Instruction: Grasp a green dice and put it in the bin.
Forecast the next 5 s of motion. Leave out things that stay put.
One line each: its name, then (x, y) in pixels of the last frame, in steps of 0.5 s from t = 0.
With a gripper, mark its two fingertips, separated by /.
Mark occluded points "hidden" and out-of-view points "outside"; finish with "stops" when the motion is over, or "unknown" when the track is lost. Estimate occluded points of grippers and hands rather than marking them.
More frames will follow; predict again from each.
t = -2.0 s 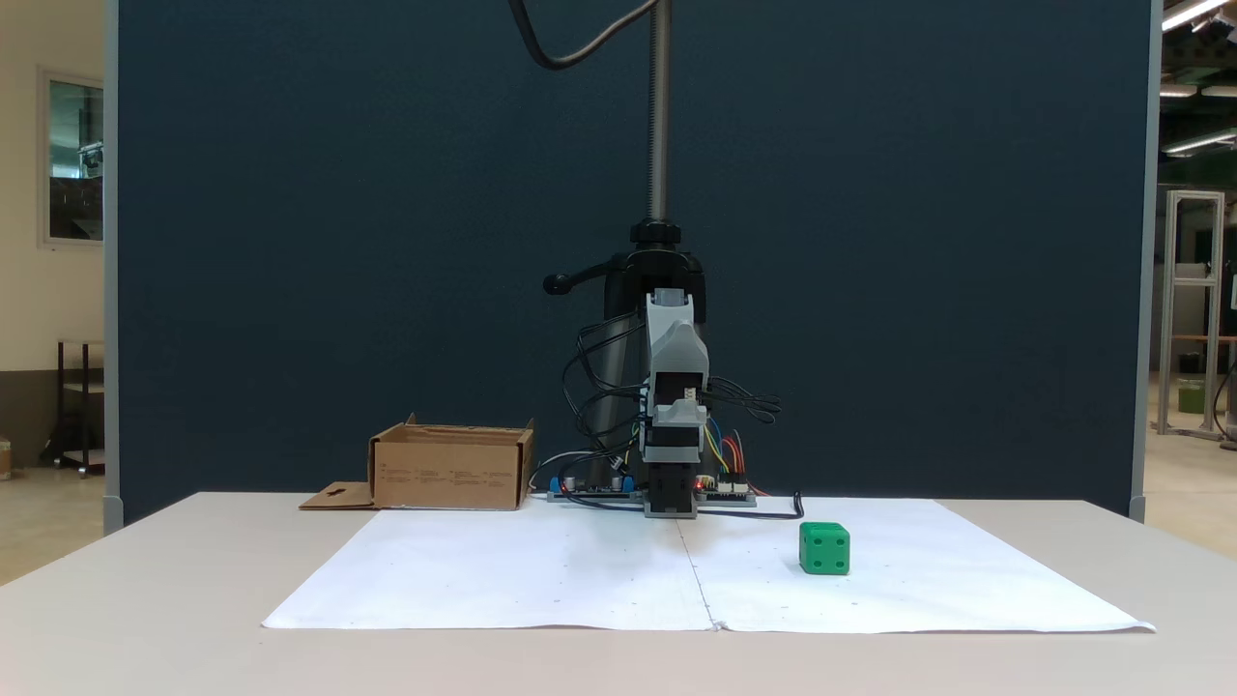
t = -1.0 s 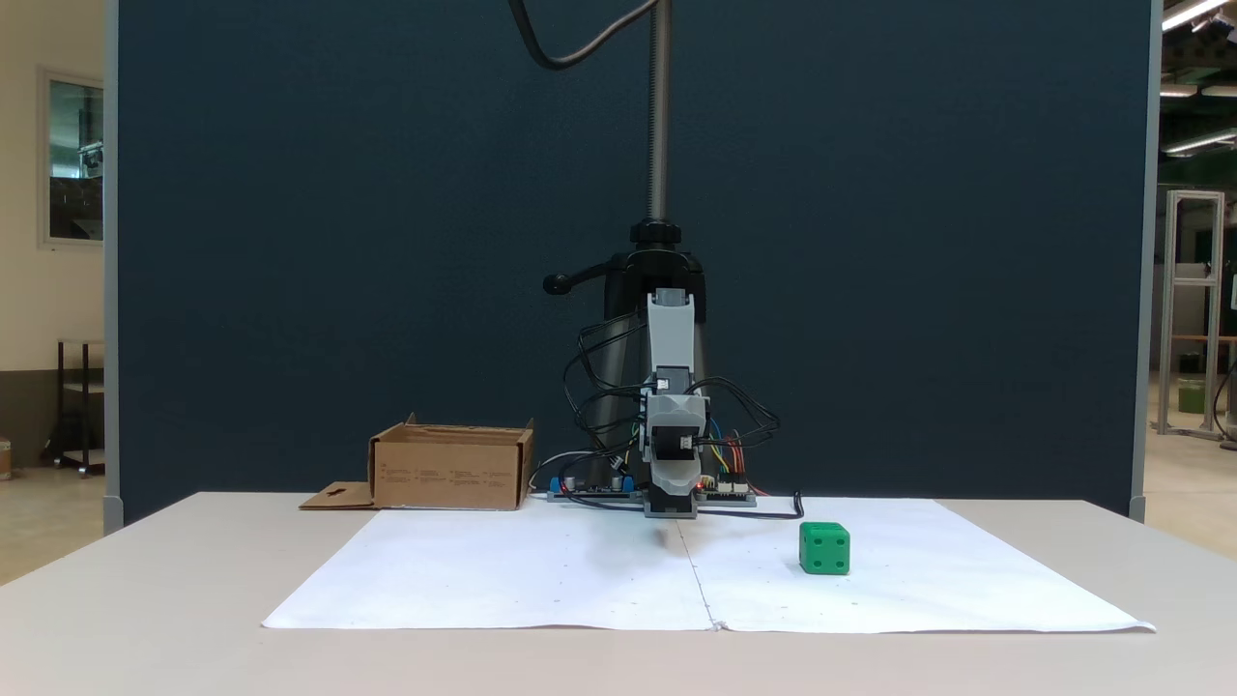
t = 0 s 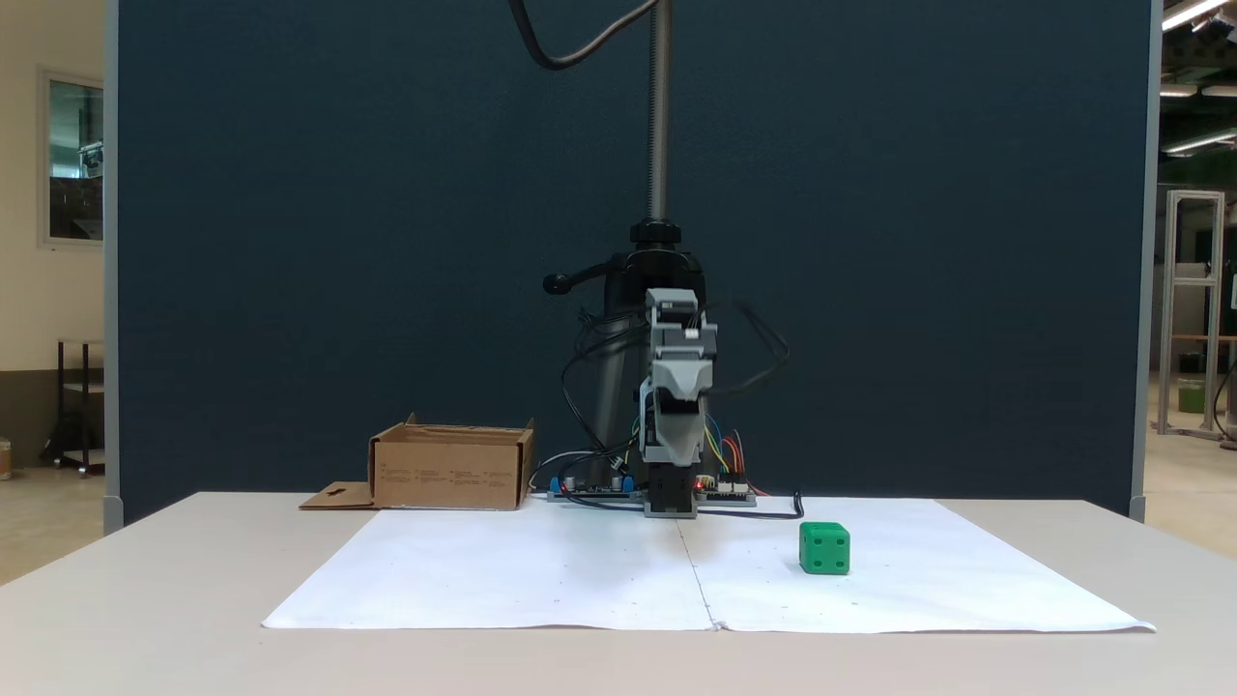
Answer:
gripper: (694, 317)/(694, 380) (748, 367)/(725, 408) (827, 379)/(778, 412) (864, 417)/(806, 442) (880, 437)/(818, 458) (917, 470)/(853, 489) (933, 492)/(868, 512) (950, 508)/(885, 528) (953, 532)/(887, 549) (947, 542)/(887, 557) (949, 546)/(889, 561)

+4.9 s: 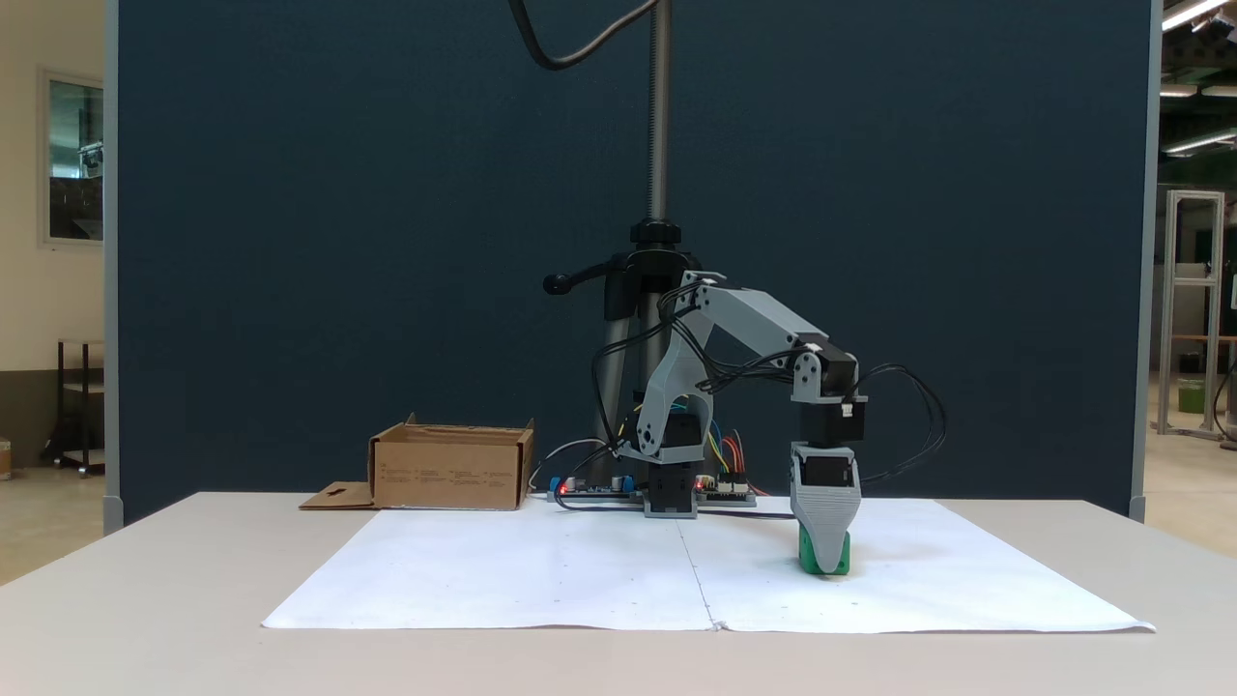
green dice: (823, 549) (822, 549) (816, 549) (678, 456) (476, 420) (464, 416) (454, 414) hidden hidden hidden hidden
gripper: (948, 547)/(889, 561) (945, 548)/(886, 562) (914, 559)/(879, 568) (698, 428)/(675, 447) (395, 373)/(412, 397) (381, 334)/(397, 356) (394, 387)/(407, 404) (383, 382)/(409, 414) (352, 261)/(377, 311) (459, 214)/(474, 281) (667, 201)/(661, 272)

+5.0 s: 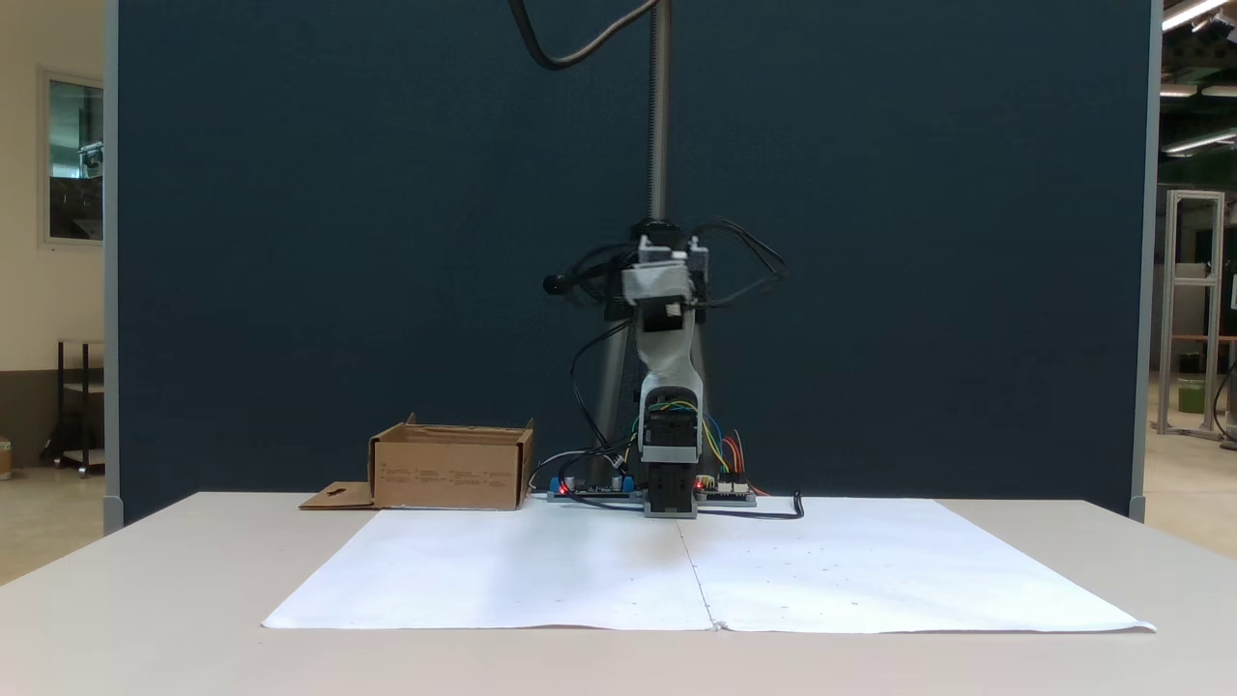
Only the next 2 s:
gripper: (667, 201)/(661, 272) (673, 286)/(670, 353) (677, 375)/(675, 438) (677, 345)/(675, 406) (688, 303)/(688, 359)

